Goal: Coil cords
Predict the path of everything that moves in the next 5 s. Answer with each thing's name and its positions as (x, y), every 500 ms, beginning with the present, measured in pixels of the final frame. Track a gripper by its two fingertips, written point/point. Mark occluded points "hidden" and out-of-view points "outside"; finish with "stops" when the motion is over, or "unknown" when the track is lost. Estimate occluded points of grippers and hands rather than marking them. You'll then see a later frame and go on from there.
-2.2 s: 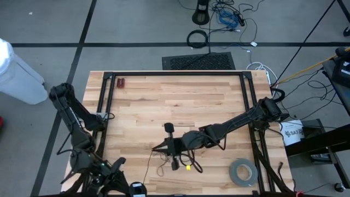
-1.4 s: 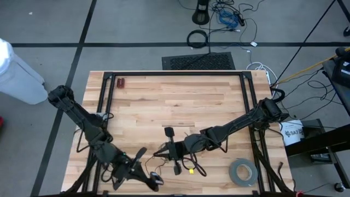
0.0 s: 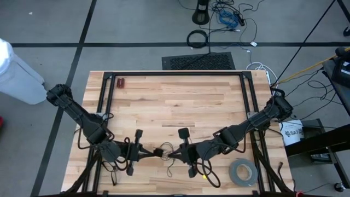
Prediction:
black wire spool: (159, 153) (155, 152) (152, 152) (145, 153) (144, 155) (143, 157) (142, 160) (143, 161) (145, 172) (151, 179) (152, 174)
robot's left gripper: (155, 155)/(155, 155) (151, 152)/(151, 152) (147, 154)/(147, 154) (140, 156)/(140, 156) (139, 159)/(139, 159) (138, 160)/(138, 160) (136, 163)/(136, 163) (136, 163)/(136, 163) (137, 174)/(137, 174) (144, 181)/(144, 181) (146, 179)/(146, 179)
robot's right gripper: (168, 155)/(168, 155) (175, 156)/(175, 156) (173, 159)/(173, 159) (174, 161)/(173, 158) (164, 167)/(164, 163) (161, 169)/(159, 161) (164, 165)/(163, 157) (159, 161)/(158, 155) (157, 159)/(157, 159) (152, 154)/(152, 154) (152, 156)/(152, 156)

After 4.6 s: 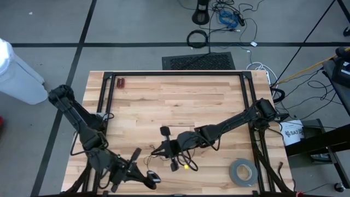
black wire spool: (152, 180) (152, 172) (151, 164) (149, 159) (145, 157) (143, 156) (143, 157) (143, 158) (146, 160) (147, 160) (152, 159)
robot's left gripper: (145, 181)/(145, 181) (146, 179)/(146, 179) (148, 166)/(148, 166) (144, 157)/(144, 157) (140, 158)/(140, 158) (136, 160)/(136, 160) (136, 162)/(136, 162) (138, 162)/(138, 162) (143, 164)/(143, 164) (143, 164)/(143, 164) (141, 158)/(141, 161)
robot's right gripper: (151, 154)/(151, 154) (153, 157)/(153, 157) (158, 162)/(158, 162) (164, 163)/(164, 163) (167, 163)/(167, 163) (165, 161)/(165, 161) (153, 157)/(153, 154) (152, 159)/(151, 151) (151, 159)/(150, 155) (151, 157)/(151, 157) (158, 151)/(158, 151)

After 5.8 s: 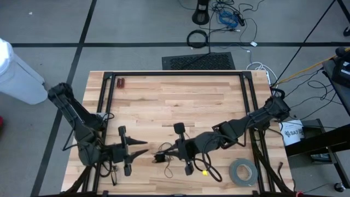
black wire spool: (160, 158) (159, 153) (160, 153) (158, 149) (158, 147) (155, 148) (149, 151) (147, 152) (147, 154) (143, 155) (126, 167)
robot's left gripper: (148, 143)/(149, 150) (150, 145)/(151, 153) (147, 157)/(147, 165) (154, 150)/(154, 158) (155, 149)/(155, 151) (154, 151)/(154, 151) (146, 154)/(146, 154) (144, 156)/(144, 156) (143, 157)/(143, 158) (140, 159)/(140, 160) (122, 171)/(122, 171)
robot's right gripper: (163, 153)/(163, 153) (161, 148)/(161, 148) (162, 148)/(162, 148) (161, 144)/(161, 144) (160, 142)/(160, 142) (165, 140)/(165, 138) (178, 157)/(177, 152) (161, 166)/(162, 160) (158, 160)/(159, 153) (158, 158)/(159, 158) (163, 160)/(163, 160)

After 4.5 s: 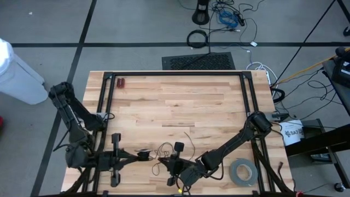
black wire spool: (143, 155) (126, 167) (126, 171) (130, 181) (131, 187) (133, 193) (135, 194) (137, 192) stops
thin dark cord: (167, 154) (167, 156) (168, 158) (168, 161) (166, 161) (164, 160) (167, 159) (168, 162) (167, 164) stops
robot's left gripper: (140, 159)/(140, 160) (122, 171)/(122, 171) (120, 175)/(120, 175) (126, 183)/(126, 183) outside outside outside outside (134, 192)/(134, 193) (131, 195)/(131, 195) (131, 195)/(131, 195)
robot's right gripper: (158, 158)/(159, 158) (163, 160)/(163, 160) (166, 166)/(166, 166) (165, 169)/(165, 169) (167, 171)/(167, 171) (160, 156)/(160, 156) (169, 152)/(169, 151) (181, 158)/(181, 155) (165, 176)/(163, 171) (156, 195)/(152, 187) (150, 192)/(149, 189)

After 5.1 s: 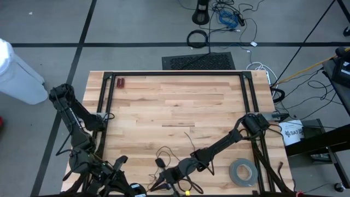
black wire spool: (137, 192) (134, 195) (137, 196) (139, 196) (147, 193) (153, 187) (152, 179) (151, 171) (151, 170) (147, 170) (142, 171)
robot's left gripper: (131, 195)/(131, 195) outside outside outside (141, 196)/(141, 196) (148, 186)/(148, 186) (147, 179)/(147, 179) (147, 171)/(147, 171) (146, 170)/(146, 170) (139, 174)/(139, 174) (137, 174)/(137, 174)
robot's right gripper: (150, 190)/(150, 190) (148, 175)/(148, 175) (146, 171)/(146, 171) (146, 169)/(146, 169) (148, 172)/(148, 172) (154, 176)/(154, 176) (160, 175)/(160, 175) (160, 175)/(160, 175) (162, 174)/(162, 174) (170, 175)/(170, 174) (161, 191)/(159, 188)

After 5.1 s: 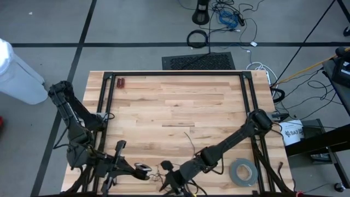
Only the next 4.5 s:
black wire spool: (142, 171) (141, 172) (138, 174) (136, 175) (129, 174) (119, 175) (108, 176) (108, 174) (116, 170) (124, 166)
thin dark cord: (168, 172) (167, 173) (166, 174) (164, 174) (163, 175) (165, 172) (167, 168) (171, 167) (176, 170) (180, 173)
robot's left gripper: (137, 174)/(136, 174) (136, 175)/(136, 175) (134, 175)/(134, 175) (130, 178)/(130, 178) (126, 176)/(126, 176) (110, 180)/(110, 181) (100, 181)/(100, 181) (99, 180)/(99, 180) (99, 178)/(99, 178) (119, 169)/(119, 170)
robot's right gripper: (161, 195)/(159, 191) (161, 190)/(159, 184) (158, 179)/(156, 173) (149, 180)/(148, 173) (153, 175)/(153, 175) (166, 169)/(166, 169) (186, 155)/(186, 155) (209, 152)/(209, 152) (219, 156)/(219, 156) (192, 160)/(192, 158)

